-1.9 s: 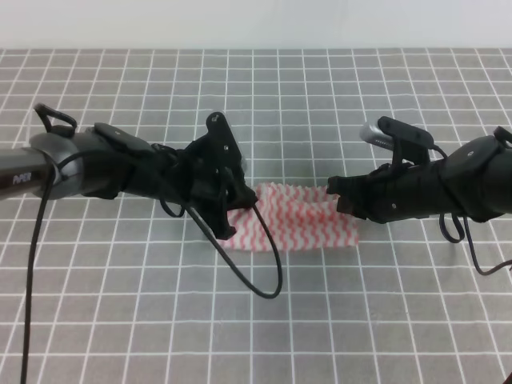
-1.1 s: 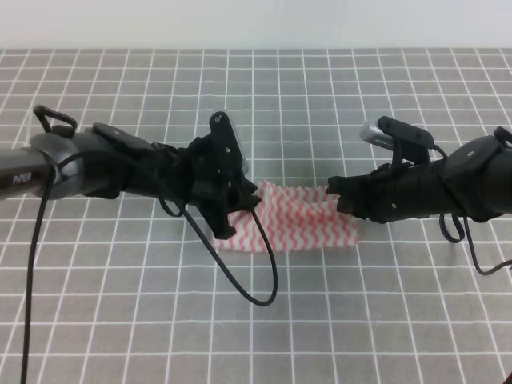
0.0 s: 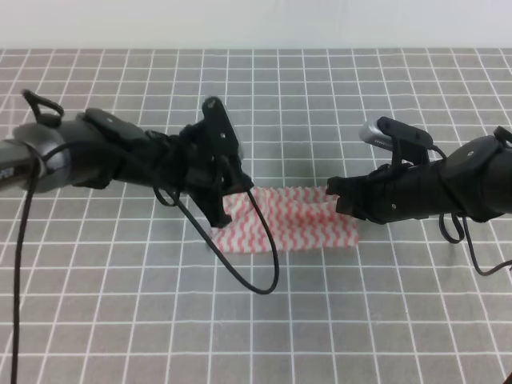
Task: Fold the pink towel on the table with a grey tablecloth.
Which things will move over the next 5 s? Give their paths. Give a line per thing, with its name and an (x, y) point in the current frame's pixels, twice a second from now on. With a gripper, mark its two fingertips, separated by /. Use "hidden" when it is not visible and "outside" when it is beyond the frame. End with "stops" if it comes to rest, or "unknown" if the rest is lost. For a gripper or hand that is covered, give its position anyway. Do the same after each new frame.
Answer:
left gripper: (253, 183)/(249, 190) (263, 190)/(259, 198) (254, 191)/(249, 199) (249, 191)/(242, 202) (250, 190)/(242, 205) (251, 194)/(245, 206) (252, 197)/(247, 207) (253, 200)/(249, 209) (256, 202)/(252, 211) (254, 202)/(250, 212) (251, 202)/(246, 212)

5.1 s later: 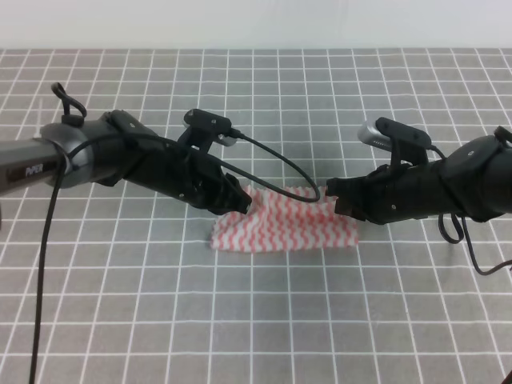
left gripper: (250, 202)/(246, 212) (250, 201)/(245, 210) (249, 199)/(244, 208) (251, 196)/(246, 206) (254, 193)/(250, 204) (258, 191)/(254, 201) (255, 189)/(251, 199) (251, 191)/(247, 200) (248, 193)/(244, 202) stops

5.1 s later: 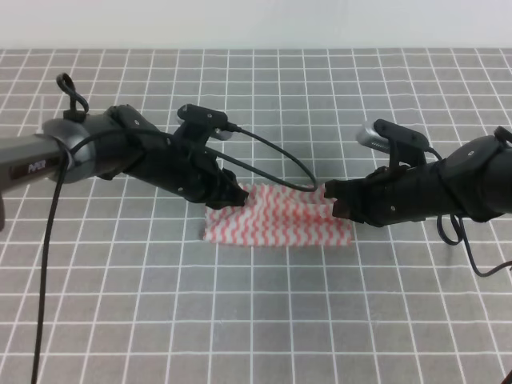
left gripper: (247, 195)/(242, 205) (246, 193)/(241, 203) (243, 189)/(238, 198) (236, 184)/(231, 194) (233, 182)/(228, 192) (233, 186)/(228, 196) (233, 191)/(229, 200) (234, 193)/(229, 202) (232, 184)/(227, 194) (235, 182)/(230, 192) (242, 196)/(238, 206)
right gripper: (333, 209)/(335, 215) (333, 209)/(335, 215) (332, 209)/(334, 215) (330, 207)/(333, 214) (329, 198)/(331, 205) (331, 197)/(333, 204) (332, 198)/(335, 205) (333, 197)/(335, 203) (325, 184)/(328, 191) (315, 181)/(317, 187) (316, 193)/(318, 200)

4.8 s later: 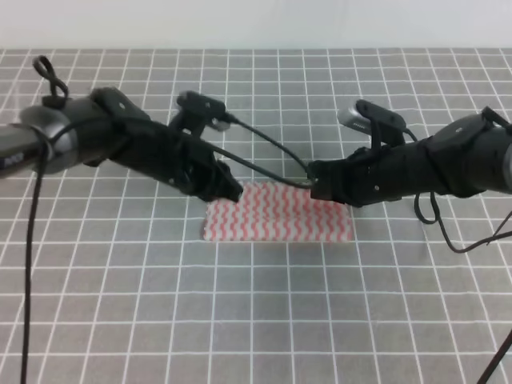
left gripper: (242, 190)/(238, 201) (242, 205)/(238, 214) (240, 189)/(236, 198) (282, 206)/(278, 215) (267, 189)/(262, 199) (251, 173)/(247, 183) (235, 156)/(231, 166) (236, 180)/(232, 190) (237, 199)/(233, 210) stops
right gripper: (311, 191)/(314, 198) (322, 197)/(325, 203) (326, 182)/(328, 189) (299, 205)/(302, 211) (313, 204)/(315, 211) (327, 203)/(329, 210) (341, 202)/(343, 210) (336, 204)/(339, 211) (333, 207)/(335, 213) (331, 211)/(334, 218) (329, 208)/(332, 214)

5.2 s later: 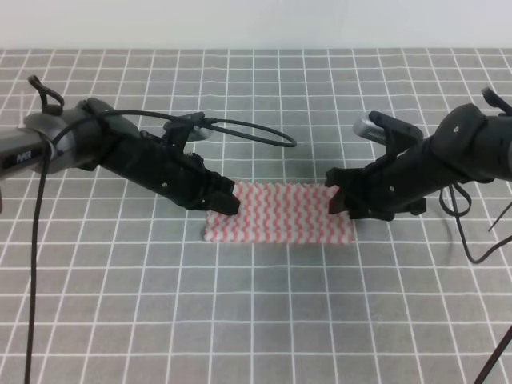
pink and white zigzag towel: (278, 213) (278, 214) (273, 213) (258, 211) (257, 211) (253, 211) (245, 211) stops
left gripper: (239, 203)/(235, 214) (239, 203)/(235, 214) (241, 201)/(237, 211) (243, 190)/(239, 200) (225, 187)/(221, 197) (226, 198)/(222, 209) (226, 198)/(222, 209) (224, 197)/(220, 207) (213, 190)/(209, 200) stops
right gripper: (329, 206)/(331, 213) (328, 214)/(331, 220) (315, 210)/(317, 217) (269, 193)/(271, 200) (267, 191)/(269, 199) (254, 191)/(257, 198) (232, 193)/(235, 201) (231, 197)/(234, 204) (229, 199)/(232, 205) (217, 194)/(221, 201) (216, 188)/(222, 196)

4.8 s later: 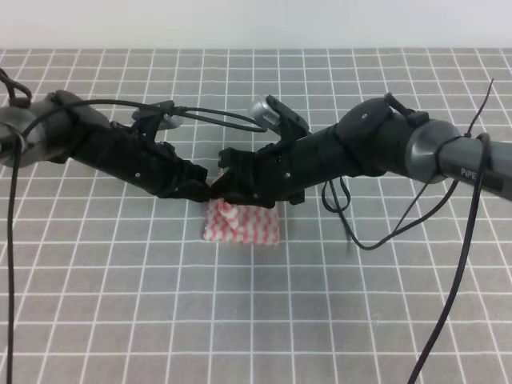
left gripper: (212, 190)/(208, 200) (219, 183)/(215, 194) (224, 188)/(219, 198) (227, 209)/(221, 218) (230, 192)/(225, 202) (229, 206)/(224, 215) (215, 150)/(211, 161) (142, 158)/(138, 175) outside (10, 302)/(15, 312) (46, 354)/(55, 361)
right gripper: (210, 190)/(214, 198) (223, 184)/(233, 193) (240, 190)/(251, 200) (261, 214)/(266, 223) (260, 188)/(264, 195) (261, 193)/(265, 200) (278, 170)/(282, 178) (347, 173)/(350, 182) (477, 235)/(475, 253) outside outside

